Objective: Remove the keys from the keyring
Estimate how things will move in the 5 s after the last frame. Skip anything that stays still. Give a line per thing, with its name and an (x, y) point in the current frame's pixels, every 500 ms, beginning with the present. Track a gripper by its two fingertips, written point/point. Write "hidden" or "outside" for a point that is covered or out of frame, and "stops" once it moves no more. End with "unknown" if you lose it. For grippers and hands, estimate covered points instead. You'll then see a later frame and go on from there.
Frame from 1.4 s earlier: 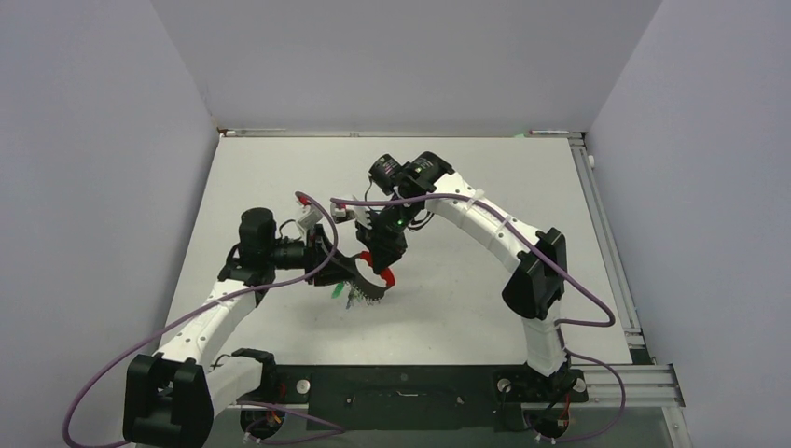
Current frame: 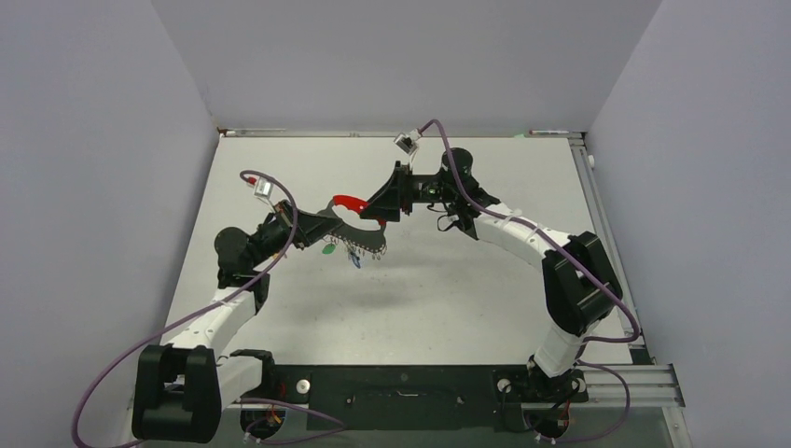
large metal keyring with red grip: (355, 225) (356, 223) (357, 220) (358, 218) (359, 216) (360, 213) (362, 211) (363, 208) (364, 206) stops
key with green tag: (329, 248) (329, 246) (330, 244) (330, 242) (331, 240) (332, 238) (332, 236) (333, 234) stops
key with blue tag: (355, 259) (355, 256) (356, 254) (357, 251) (358, 248) (359, 246) (360, 243) (360, 241) (361, 238) stops
robot's left gripper: (341, 219)/(341, 219) (342, 201)/(343, 201) (317, 191)/(331, 198) (330, 224)/(337, 233) (335, 224)/(338, 228) (336, 218)/(343, 225) (344, 217)/(344, 217) stops

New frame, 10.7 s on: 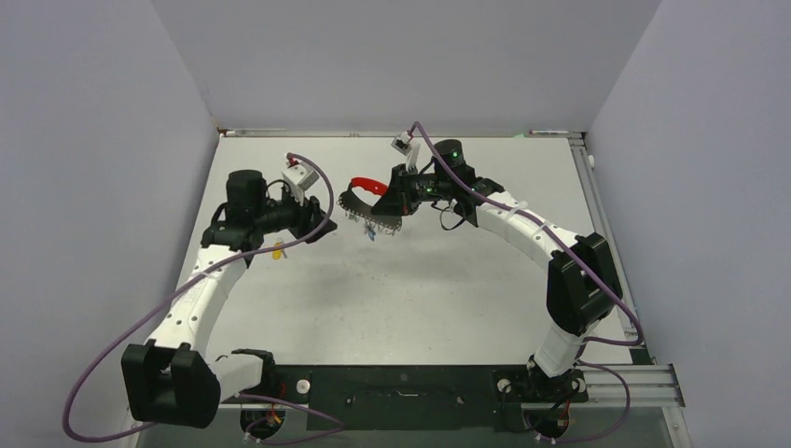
robot's left gripper: (327, 215)/(336, 223) (317, 195)/(326, 201) (337, 193)/(341, 196) (336, 198)/(339, 200) (338, 201)/(341, 203) (341, 215)/(343, 216) (332, 192)/(336, 196) (346, 200)/(348, 202) (344, 200)/(344, 200) (346, 207)/(346, 207) (337, 209)/(338, 210)

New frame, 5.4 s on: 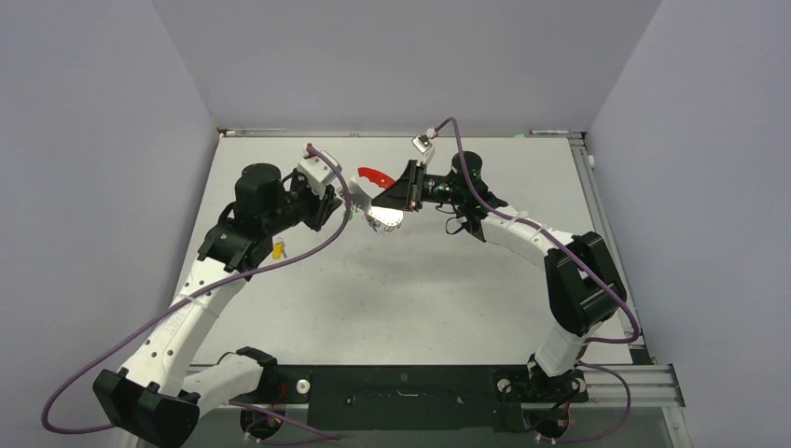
robot's left gripper: (337, 196)/(340, 199) (350, 199)/(352, 201) (346, 196)/(349, 198) (348, 199)/(348, 199) (352, 207)/(352, 207) (352, 231)/(354, 233) (343, 207)/(346, 210) (343, 195)/(346, 198) (345, 198)/(348, 201) (348, 204)/(348, 204) (337, 209)/(347, 218)

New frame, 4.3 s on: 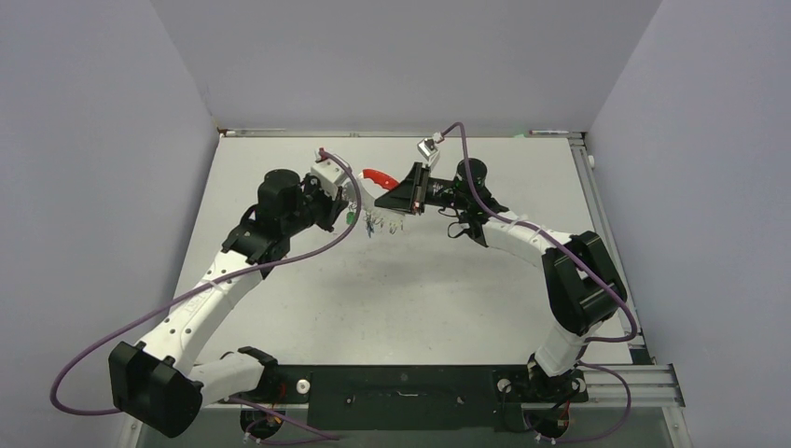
robot's left gripper: (347, 202)/(347, 202) (346, 210)/(349, 212) (308, 188)/(323, 197) (342, 219)/(345, 221) (348, 203)/(350, 203) (349, 197)/(350, 198) (350, 201)/(351, 201) (350, 207)/(352, 208) (349, 208)/(351, 208) (344, 203)/(346, 204) (348, 206)/(351, 208)

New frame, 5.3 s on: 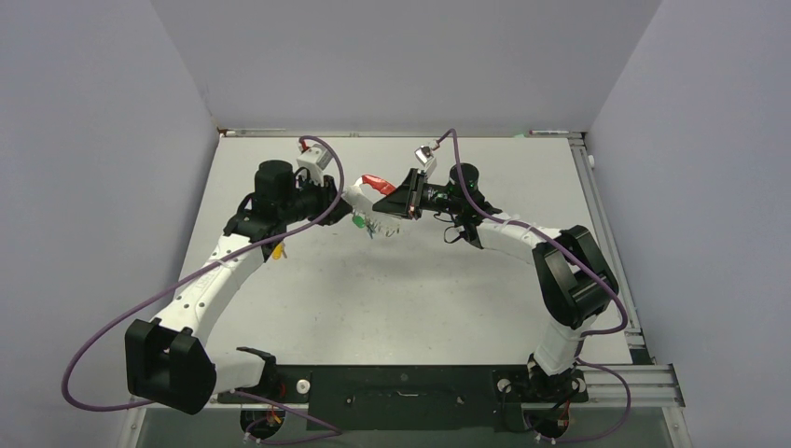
large metal keyring with red grip: (374, 200) (375, 201) (376, 202) (375, 201) (373, 199) (373, 200) (373, 200) (370, 199) (366, 192) (362, 193) (358, 198)
key with green tag: (358, 222) (355, 221) (352, 219) (353, 219) (353, 217) (353, 217) (353, 217) (352, 217) (347, 212) (341, 215) (335, 225)
robot's left gripper: (347, 206)/(350, 207) (347, 205)/(349, 205) (348, 205)/(348, 205) (347, 212)/(347, 212) (340, 218)/(340, 218) (337, 207)/(341, 210) (342, 208)/(348, 212) (336, 212)/(343, 218) (325, 216)/(332, 228) (334, 215)/(340, 230) (337, 223)/(339, 231)

